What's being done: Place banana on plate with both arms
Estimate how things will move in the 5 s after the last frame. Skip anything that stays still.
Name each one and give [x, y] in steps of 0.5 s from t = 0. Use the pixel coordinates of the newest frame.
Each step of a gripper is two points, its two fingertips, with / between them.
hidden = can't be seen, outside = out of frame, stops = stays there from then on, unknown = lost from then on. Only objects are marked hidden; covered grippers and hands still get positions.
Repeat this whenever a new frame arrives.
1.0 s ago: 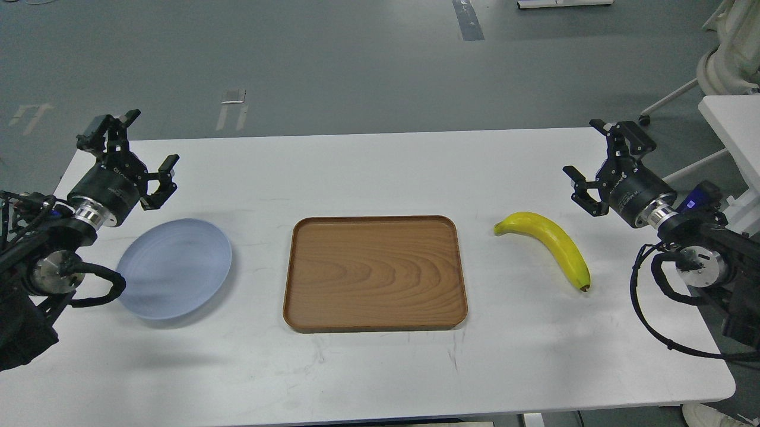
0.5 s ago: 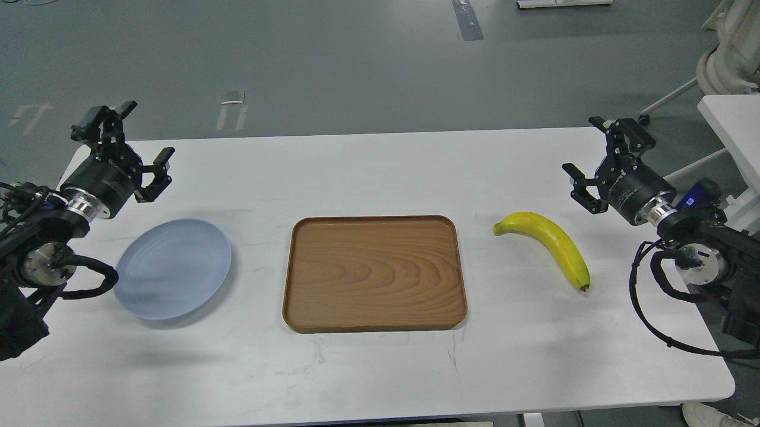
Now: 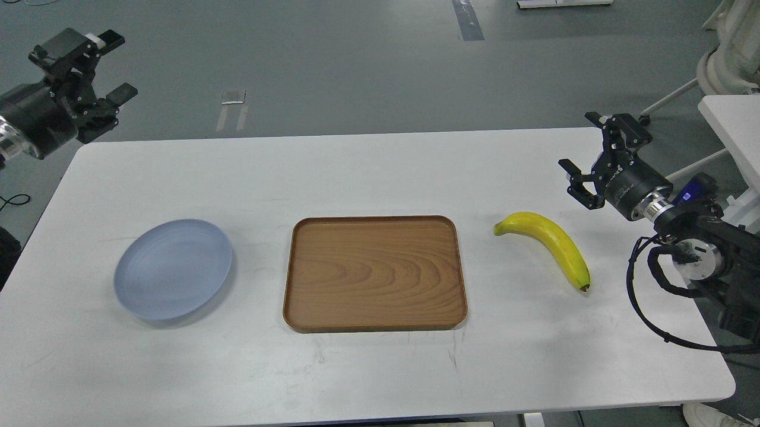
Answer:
light blue plate: [173, 269] [173, 269] [173, 269] [173, 269] [174, 267] [178, 254] [281, 200] [375, 248] [377, 261] [378, 267] [378, 267]
robot's left gripper: [122, 34]/[132, 81] [171, 216]/[133, 212] [146, 252]/[105, 250] [130, 263]/[105, 264] [128, 269]/[128, 269] [134, 240]/[134, 240] [252, 170]/[252, 170] [345, 210]/[345, 210] [352, 229]/[346, 225] [355, 208]/[320, 197] [203, 50]/[220, 99]
robot's right gripper: [592, 112]/[565, 155] [579, 101]/[552, 146] [582, 101]/[554, 145] [579, 102]/[552, 146] [579, 102]/[552, 146] [581, 100]/[553, 144] [585, 94]/[557, 139] [594, 92]/[566, 137] [597, 92]/[569, 137] stops

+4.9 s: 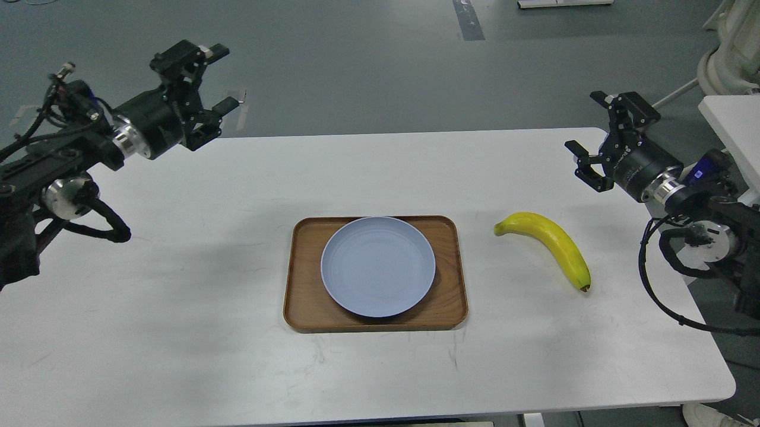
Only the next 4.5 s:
yellow banana: [550, 243] [550, 243] [550, 243] [550, 243] [513, 231] [452, 211] [403, 232] [385, 251] stops
robot's left gripper: [234, 49]/[243, 97] [134, 91]/[168, 134] [136, 86]/[170, 130] [137, 88]/[171, 132] [135, 87]/[169, 131] [135, 83]/[169, 127] [135, 82]/[170, 126] [136, 82]/[170, 127] [136, 83]/[171, 127] [164, 93]/[197, 136]
robot's right gripper: [600, 92]/[573, 137] [559, 100]/[573, 133] [557, 219]/[594, 205] [542, 244]/[570, 229] [548, 241]/[551, 240] [480, 185]/[484, 182] [394, 245]/[400, 239] [377, 251]/[406, 226] [401, 127]/[432, 140] [514, 89]/[499, 134]

